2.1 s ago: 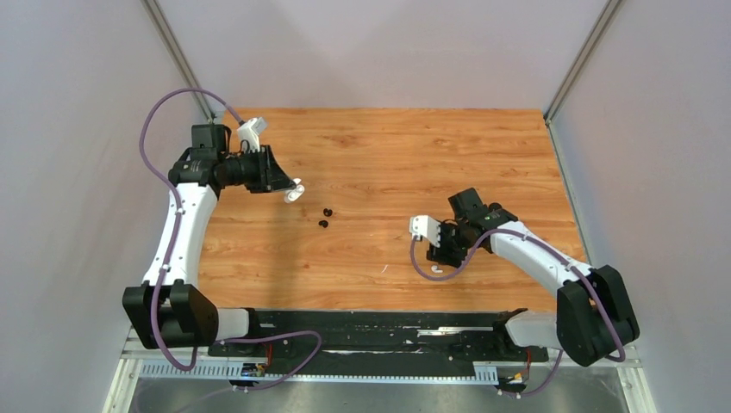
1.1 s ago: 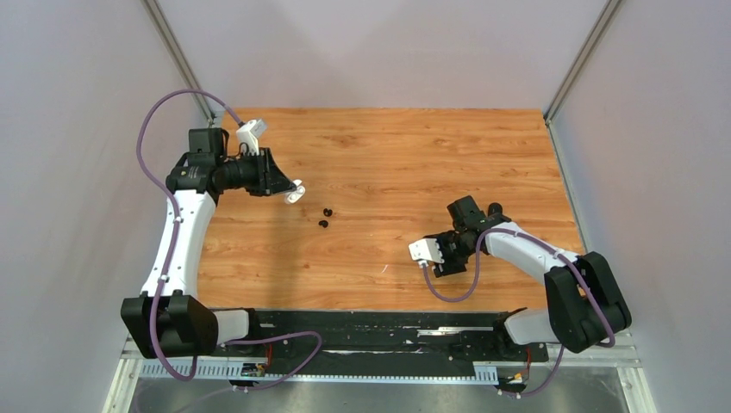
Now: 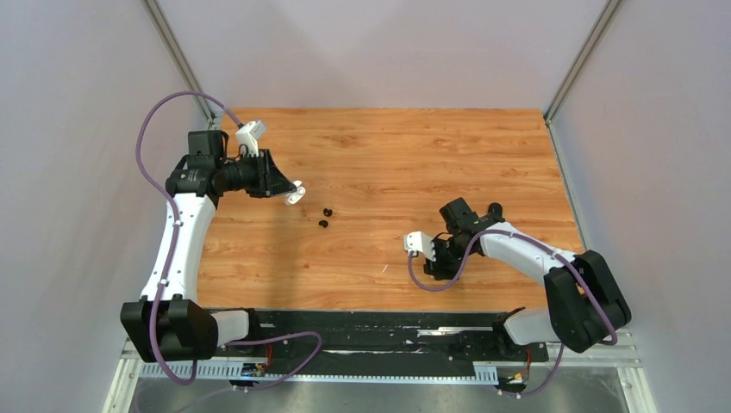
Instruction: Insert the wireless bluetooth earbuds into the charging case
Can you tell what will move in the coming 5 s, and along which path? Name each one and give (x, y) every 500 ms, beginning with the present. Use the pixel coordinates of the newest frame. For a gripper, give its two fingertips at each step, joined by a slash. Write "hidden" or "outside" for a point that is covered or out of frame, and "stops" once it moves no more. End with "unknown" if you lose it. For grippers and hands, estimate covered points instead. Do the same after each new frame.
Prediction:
white charging case: (296, 194) (296, 194) (296, 193) (308, 192) (330, 190) (349, 188) stops
white earbud: hidden (433, 270) (433, 270) (420, 253) (394, 218) (369, 186) (359, 191) (351, 194) stops
robot's left gripper: (292, 187)/(296, 187) (292, 187)/(296, 187) (293, 186)/(297, 186) (295, 189)/(299, 189) (328, 192)/(332, 192) (347, 181)/(349, 179) stops
robot's right gripper: (436, 279)/(434, 264) (435, 275)/(434, 265) (435, 272)/(434, 267) (433, 266)/(433, 264) (400, 196)/(401, 194) (369, 187)/(370, 184) (355, 193)/(356, 191) (350, 198)/(351, 196) stops

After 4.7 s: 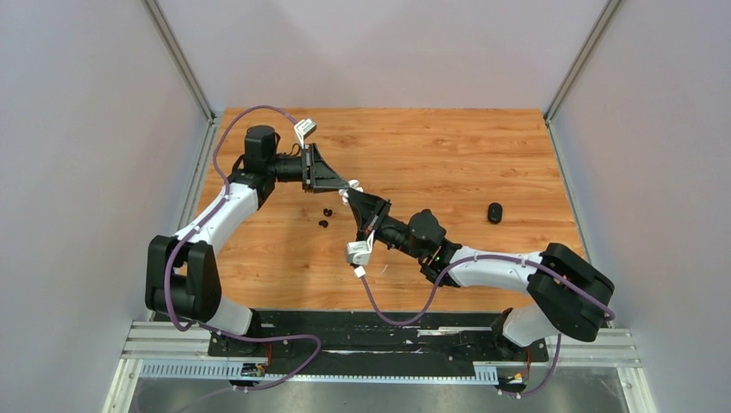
white charging case: (351, 192) (350, 192) (349, 192) (347, 191) (347, 188) (346, 193) (345, 203) (345, 208) (345, 210) (346, 209) (349, 206)
white earbud: (348, 193) (348, 193) (348, 193) (346, 193) (345, 192) (346, 197) (345, 205) (345, 209) hidden hidden hidden
robot's left gripper: (348, 187)/(349, 185) (349, 186)/(349, 185) (348, 187)/(349, 185) (345, 187)/(347, 184) (343, 183)/(344, 181) (342, 188)/(344, 187) (342, 198)/(343, 198) (344, 202)/(346, 202) stops
robot's right gripper: (348, 195)/(348, 193) (349, 196)/(349, 191) (349, 196)/(349, 193) (351, 197)/(350, 193) (356, 204)/(355, 198) (366, 204)/(367, 183) (357, 223)/(362, 188) (348, 225)/(357, 196) (345, 217)/(360, 191) (351, 223)/(360, 194) (359, 224)/(360, 204)

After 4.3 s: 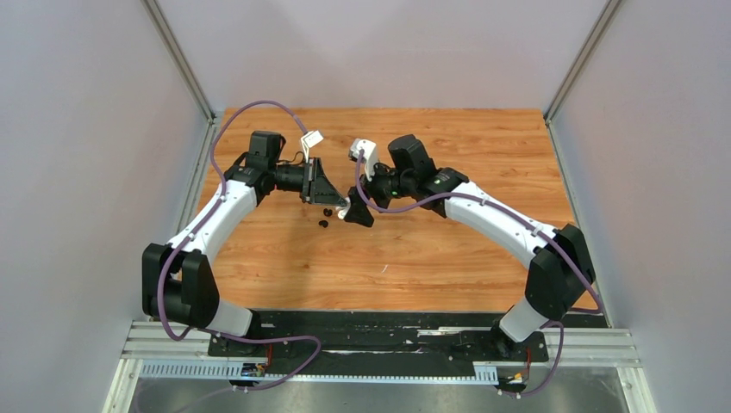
white charging case: (345, 210) (348, 207) (351, 204) (354, 200) (360, 197) (395, 205) (399, 202) stops
black charging case: hidden hidden hidden hidden hidden (495, 212) (495, 212) (495, 212) (494, 213) (494, 213) (457, 206)
robot's left gripper: (346, 202)/(347, 203) (347, 202)/(348, 202) (351, 197)/(351, 197) (352, 192)/(352, 193) (351, 187)/(356, 194) (324, 201)/(340, 211) (315, 201)/(334, 210) (323, 194)/(340, 203) (324, 195)/(340, 203) (326, 195)/(340, 203) (332, 190)/(344, 194)
robot's right gripper: (346, 218)/(360, 191) (360, 222)/(364, 196) (356, 218)/(357, 205) (357, 210)/(358, 205) (360, 203)/(362, 200) (402, 215)/(406, 213) (417, 203)/(434, 197) (475, 205)/(495, 204) (489, 211)/(505, 212) (488, 214)/(498, 215) (438, 201)/(446, 194)

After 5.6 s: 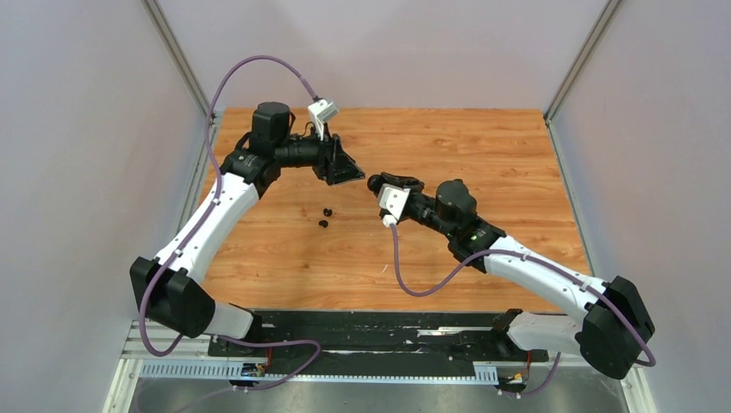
black charging case: (376, 184) (370, 169) (370, 171) (370, 171) (369, 171) (376, 181) (373, 190) (371, 195) (374, 190) (375, 181) (376, 175)
robot's left gripper: (355, 163)/(365, 174) (363, 167)/(371, 176) (367, 166)/(374, 174) (371, 169)/(375, 174) (372, 172)/(375, 175) (372, 180)/(373, 185) (369, 189)/(368, 196) (367, 192)/(367, 200) (370, 188)/(370, 194) (373, 177)/(374, 183) (373, 175)/(373, 181)
robot's right gripper: (376, 190)/(381, 176) (368, 176)/(375, 162) (367, 177)/(373, 164) (366, 178)/(373, 164) (366, 179)/(374, 164) (382, 184)/(395, 154) (376, 200)/(382, 179) (384, 179)/(391, 166) (387, 184)/(393, 165) (381, 185)/(384, 175) (382, 177)/(384, 171)

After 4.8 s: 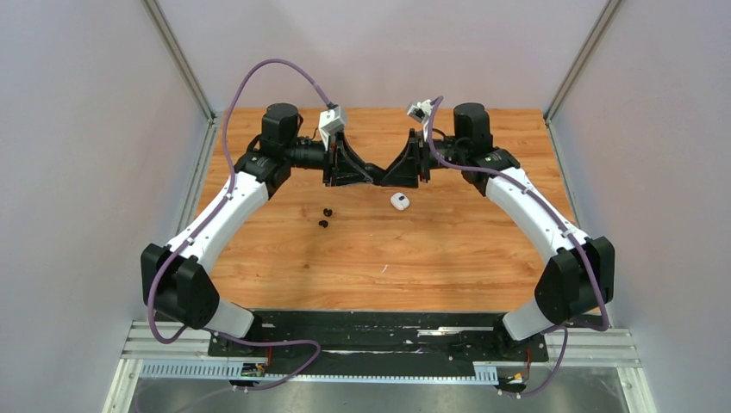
black charging case: (376, 175) (376, 176) (377, 175) (378, 175) (380, 177) (394, 185) (408, 192) (413, 201) stops
robot's left gripper: (373, 174)/(373, 180) (374, 178)/(374, 184) (375, 177)/(375, 182) (376, 177)/(376, 183) (375, 178)/(376, 183) (362, 182)/(368, 195) (331, 194)/(344, 202) (323, 215)/(331, 222) (328, 214)/(324, 230) (328, 210)/(322, 224) (328, 212)/(323, 222)
robot's right gripper: (382, 180)/(384, 174) (384, 172)/(386, 167) (383, 170)/(385, 165) (381, 170)/(382, 167) (380, 171)/(381, 168) (396, 169)/(397, 166) (418, 188)/(419, 185) (421, 197)/(423, 195) stops

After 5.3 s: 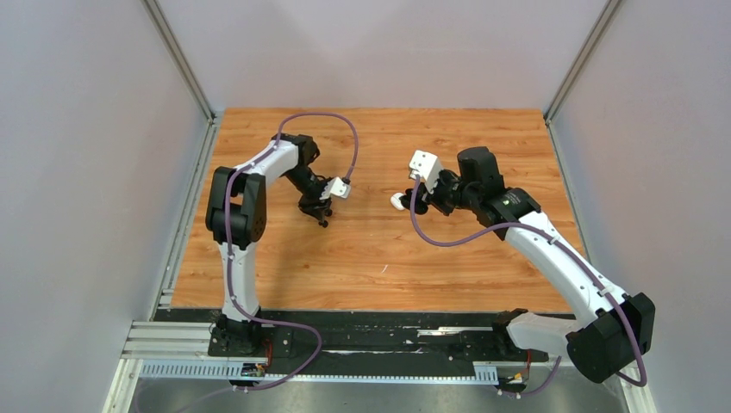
black charging case: (413, 201) (413, 201) (413, 201) (413, 201) (400, 197) (375, 203) (364, 206) (364, 203) (362, 196) (359, 191) (356, 190)
black earbud: (328, 212) (328, 211) (330, 209) (334, 204) (350, 197) hidden hidden hidden hidden hidden hidden
robot's left gripper: (328, 213)/(324, 222) (329, 210)/(325, 220) (332, 206)/(330, 210) (332, 206)/(332, 206) (349, 187)/(349, 187) (359, 193)/(359, 193) (356, 199)/(356, 199) (355, 198)/(355, 198) (351, 201)/(351, 201) (351, 190)/(351, 190) (354, 187)/(354, 187)
robot's right gripper: (421, 197)/(422, 194) (422, 196)/(423, 194) (421, 197)/(422, 195) (421, 197)/(422, 195) (410, 191)/(411, 188) (375, 196)/(376, 193) (370, 195)/(370, 192) (369, 194)/(369, 191) (367, 186)/(368, 183) (366, 183)/(367, 181) (360, 179)/(361, 176)

